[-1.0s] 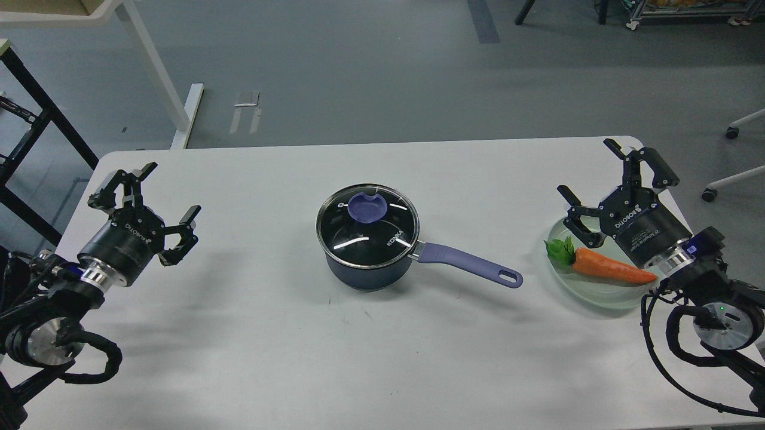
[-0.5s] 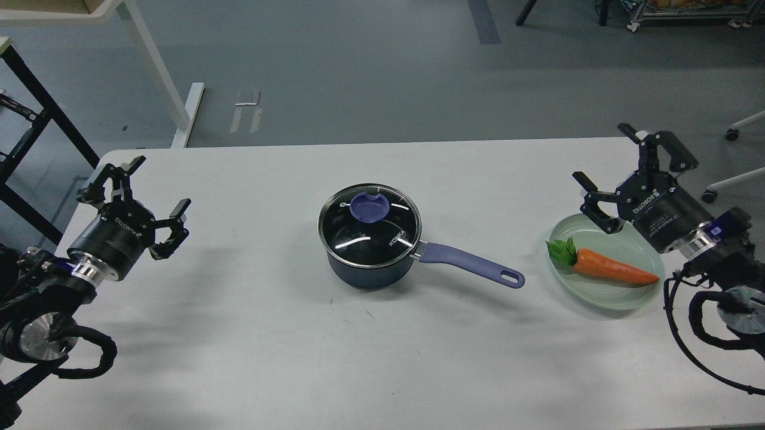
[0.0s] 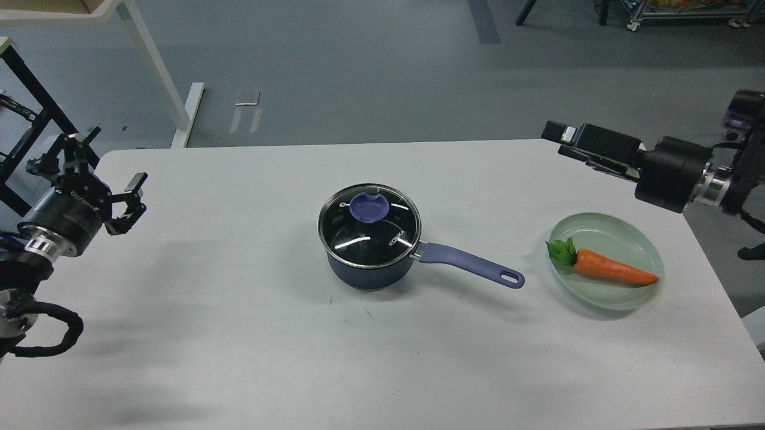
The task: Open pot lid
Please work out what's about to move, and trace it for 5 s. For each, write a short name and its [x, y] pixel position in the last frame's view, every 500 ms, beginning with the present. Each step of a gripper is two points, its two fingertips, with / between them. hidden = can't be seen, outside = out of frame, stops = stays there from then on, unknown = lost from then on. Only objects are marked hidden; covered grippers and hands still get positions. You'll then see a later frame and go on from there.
glass lid with purple knob: [369, 226] [369, 226] [369, 226] [369, 226] [369, 226] [369, 226] [369, 226] [369, 226] [369, 226] [369, 226] [280, 187]
robot's left gripper: [93, 132]/[138, 173] [92, 122]/[138, 164] [94, 119]/[141, 162] [104, 117]/[150, 160] [136, 116]/[169, 162] [293, 131]/[269, 133] [372, 205]/[348, 164] [387, 222]/[365, 181] [386, 223]/[368, 189] [385, 218]/[375, 198] [311, 176]/[298, 156]
robot's right gripper: [558, 112]/[567, 136] [491, 271]/[514, 234] [480, 295]/[496, 260] [473, 280]/[485, 258] [468, 278]/[475, 264] stops

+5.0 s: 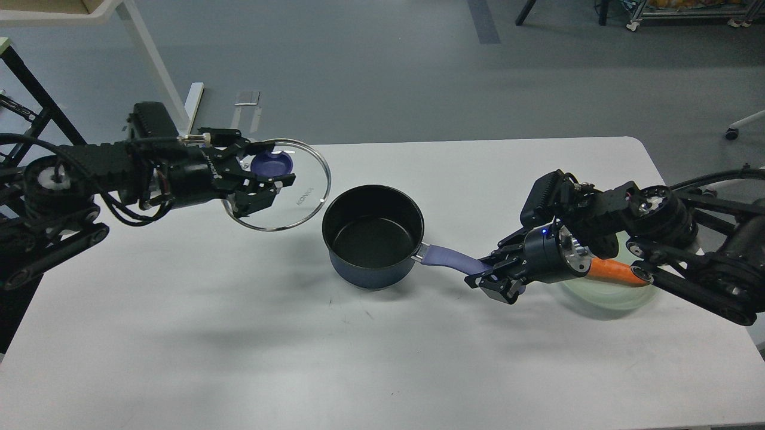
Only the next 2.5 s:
glass lid with purple knob: [276, 185] [193, 255] [182, 272] [178, 287] stops
robot's left gripper: [306, 176]/[293, 155] [204, 240]/[189, 224] [186, 266]/[169, 249] [190, 287]/[159, 256] [183, 173]/[145, 163] [134, 68]/[138, 114]
robot's right gripper: [471, 281]/[478, 267] [471, 280]/[478, 266] [472, 283]/[479, 268] [471, 283]/[479, 269] [470, 286]/[481, 264] [474, 243]/[499, 210]

